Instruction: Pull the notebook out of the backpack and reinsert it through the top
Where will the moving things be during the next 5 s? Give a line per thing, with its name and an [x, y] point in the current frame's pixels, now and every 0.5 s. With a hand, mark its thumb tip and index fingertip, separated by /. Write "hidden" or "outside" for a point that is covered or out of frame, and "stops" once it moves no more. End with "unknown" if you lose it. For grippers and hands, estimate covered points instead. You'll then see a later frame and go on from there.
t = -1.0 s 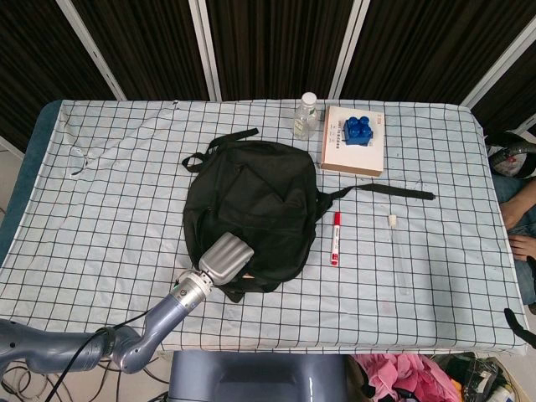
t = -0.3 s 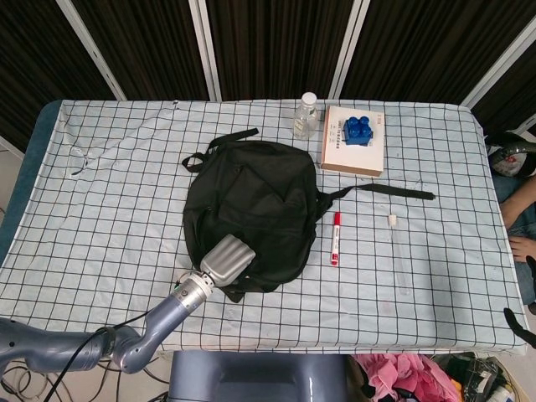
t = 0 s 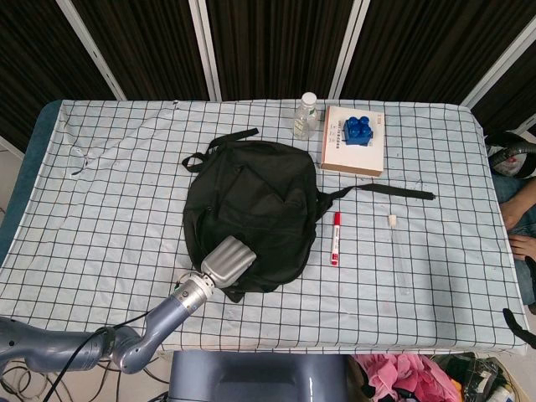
left robot hand: [247, 273]/[255, 266] [249, 259]/[254, 252] [238, 217]/[244, 209] [232, 196]/[238, 188] [233, 185]/[239, 176] [234, 183]/[241, 174] [231, 183]/[238, 174] [230, 185]/[237, 176] stops
right robot hand: [505, 309]/[527, 257] [482, 310]/[496, 256] [410, 317]/[394, 262] [359, 304]/[332, 255] [306, 292]/[272, 250] [275, 279]/[243, 245] [270, 271]/[244, 243] [263, 271]/[238, 250] [253, 265]/[229, 254] [251, 260]/[237, 251] [252, 257]/[243, 251]

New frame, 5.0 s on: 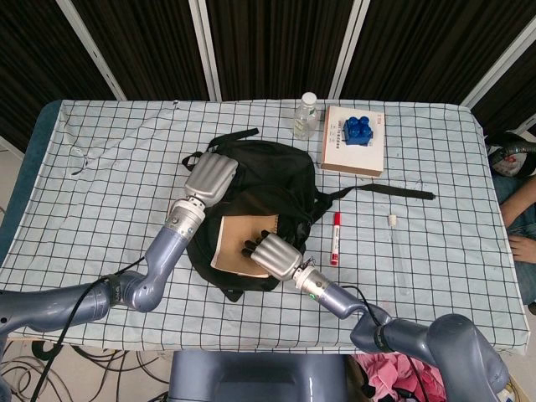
brown spiral notebook: [245, 244] [245, 242] [245, 238] [245, 238] [266, 236] [321, 221] [385, 181] [389, 163] [316, 181] [272, 204] [270, 227]
left robot hand: [230, 187]/[238, 178] [229, 186]/[236, 178] [229, 188]/[235, 179] [227, 189]/[234, 181] [228, 195]/[234, 187] [231, 202]/[238, 195] [238, 214]/[245, 205] [207, 238]/[228, 203] [187, 225]/[202, 172] [185, 209]/[196, 150] [185, 207]/[197, 150]
right robot hand: [252, 257]/[243, 251] [254, 253]/[249, 251] [256, 248]/[253, 245] [258, 248]/[255, 245] [289, 249]/[285, 237] [348, 235]/[345, 223] [412, 198]/[411, 183] [411, 173]/[411, 158] [336, 190]/[334, 175] [279, 214]/[273, 199] [315, 231]/[299, 199]

